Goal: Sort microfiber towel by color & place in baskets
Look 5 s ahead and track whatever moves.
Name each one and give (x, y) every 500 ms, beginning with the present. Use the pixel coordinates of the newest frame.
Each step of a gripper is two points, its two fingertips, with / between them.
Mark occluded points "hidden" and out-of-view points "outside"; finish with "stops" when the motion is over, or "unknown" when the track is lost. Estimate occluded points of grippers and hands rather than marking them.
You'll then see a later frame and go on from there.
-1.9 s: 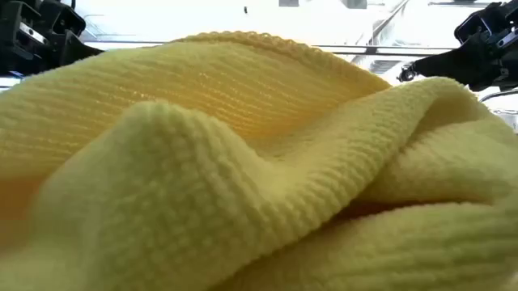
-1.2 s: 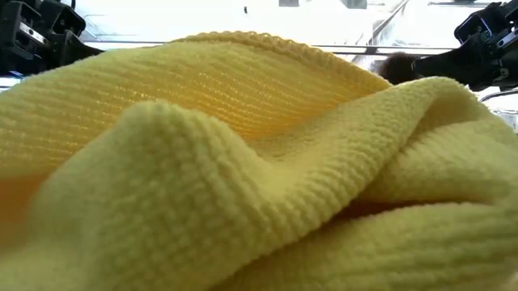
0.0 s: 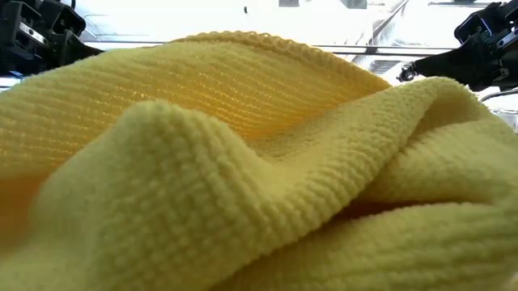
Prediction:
robot's right gripper: (412, 67)/(412, 67) (412, 67)/(412, 67) (412, 67)/(412, 67) (412, 67)/(412, 67) (406, 19)/(406, 19) (381, 26)/(381, 26) (389, 80)/(389, 80) (377, 116)/(386, 116) (379, 146)/(379, 147) (380, 164)/(378, 163) (374, 135)/(374, 135)

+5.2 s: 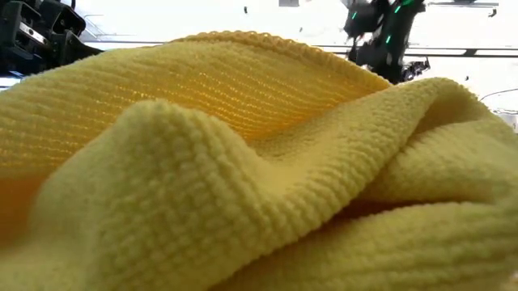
yellow microfiber towel: hidden hidden hidden (421, 43) (457, 55) hidden hidden hidden hidden hidden hidden
robot's left gripper: (127, 64)/(127, 63) (127, 64)/(127, 63) (127, 64)/(127, 63) (127, 64)/(127, 63) (127, 64)/(127, 63) (127, 63)/(127, 63) (127, 64)/(127, 63) (127, 61)/(127, 61) (127, 59)/(127, 59) (131, 34)/(131, 34) (189, 22)/(189, 22)
robot's right gripper: (374, 104)/(374, 104) (400, 26)/(400, 26) outside outside (469, 6)/(469, 6) (465, 87)/(465, 87) (463, 143)/(463, 143) (453, 139)/(466, 144) (455, 123)/(476, 132) (435, 82)/(449, 88) (441, 86)/(449, 91)

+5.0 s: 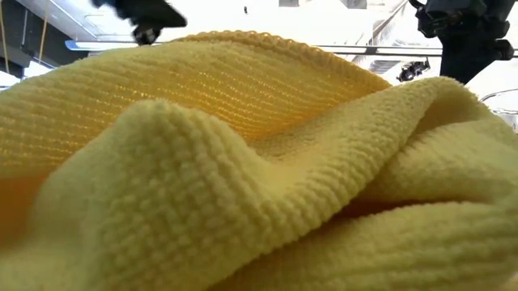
yellow microfiber towel: hidden hidden hidden hidden hidden (314, 42) (292, 40) (270, 39) (340, 45) (469, 39) (481, 86)
robot's left gripper: (189, 22)/(189, 22) (266, 27)/(266, 27) (286, 109)/(289, 105) (281, 162)/(282, 164) (288, 108)/(288, 108) (293, 4)/(293, 4) (293, 3)/(293, 3) outside (288, 11)/(293, 0) (278, 23)/(283, 13) (279, 23)/(284, 13)
robot's right gripper: (441, 86)/(449, 91) (440, 86)/(445, 90) (439, 85)/(444, 90) (418, 77)/(426, 83) (408, 68)/(415, 76) (333, 20)/(336, 33) (284, 27)/(290, 40) (288, 32)/(289, 33) (347, 21)/(347, 21) (459, 10)/(459, 10) (494, 76)/(494, 76)

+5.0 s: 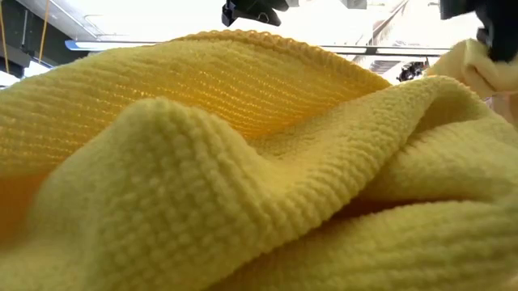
yellow microfiber towel: (481, 86) (503, 121) (503, 123) (504, 127) (505, 133) hidden hidden hidden hidden hidden hidden
robot's left gripper: (279, 23)/(284, 13) (279, 25)/(284, 15) (278, 29)/(283, 20) (277, 30)/(283, 21) (278, 29)/(283, 19) (277, 33)/(283, 25) (278, 47)/(285, 39) (286, 113)/(295, 108) (275, 192)/(281, 194) (283, 157)/(283, 157) (229, 21)/(229, 21)
robot's right gripper: (494, 76)/(494, 76) outside (506, 72)/(502, 82) (492, 105)/(478, 108) (514, 147)/(505, 147) outside/(513, 142) (471, 69)/(471, 70) (440, 45)/(439, 46) (441, 46)/(440, 47) (441, 46)/(440, 47) (436, 43)/(436, 44)

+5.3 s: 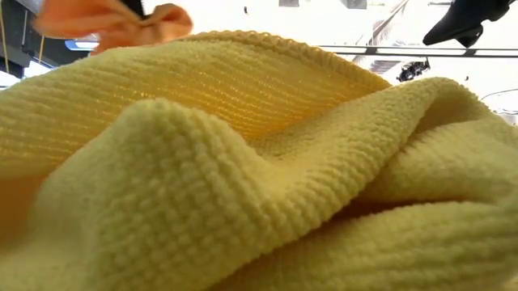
orange microfiber towel: (115, 28) (36, 77) hidden hidden hidden hidden hidden hidden hidden hidden hidden
robot's left gripper: (143, 25)/(143, 25) (92, 86)/(92, 86) (93, 150)/(93, 150) (88, 149)/(89, 148) (106, 103)/(106, 99) (141, 76)/(142, 69) (151, 72)/(153, 65) (152, 72)/(155, 67) (150, 72)/(153, 64) (148, 71)/(149, 63) (146, 69)/(147, 60)
robot's right gripper: (424, 40)/(423, 41) (406, 34)/(406, 35) (390, 12)/(391, 13) (383, 21)/(383, 22) (358, 40)/(359, 41) (280, 76)/(289, 80) (275, 132)/(286, 133) (283, 157)/(290, 157) (289, 128)/(289, 128) (333, 34)/(333, 34) outside

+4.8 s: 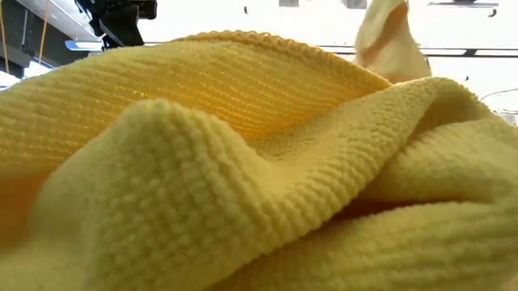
yellow microfiber towel: (391, 58) (474, 66) (482, 103) (493, 118) (502, 129) (503, 133) (503, 137) (503, 134) stops
robot's left gripper: (148, 70)/(148, 62) (145, 68)/(145, 57) (152, 63)/(155, 51) (157, 60)/(160, 49) (157, 61)/(160, 49) (157, 61)/(160, 49) (157, 61)/(160, 49) (157, 61)/(160, 49) (158, 61)/(161, 51) (158, 62)/(161, 51) (162, 65)/(162, 58)
robot's right gripper: outside (453, 19)/(453, 19) (455, 77)/(455, 77) (474, 150)/(474, 150) (477, 115)/(484, 117) (456, 106)/(464, 109) (482, 155)/(489, 153) (470, 111)/(477, 114) (403, 83)/(409, 87) (378, 121)/(391, 124) (378, 160)/(396, 162)

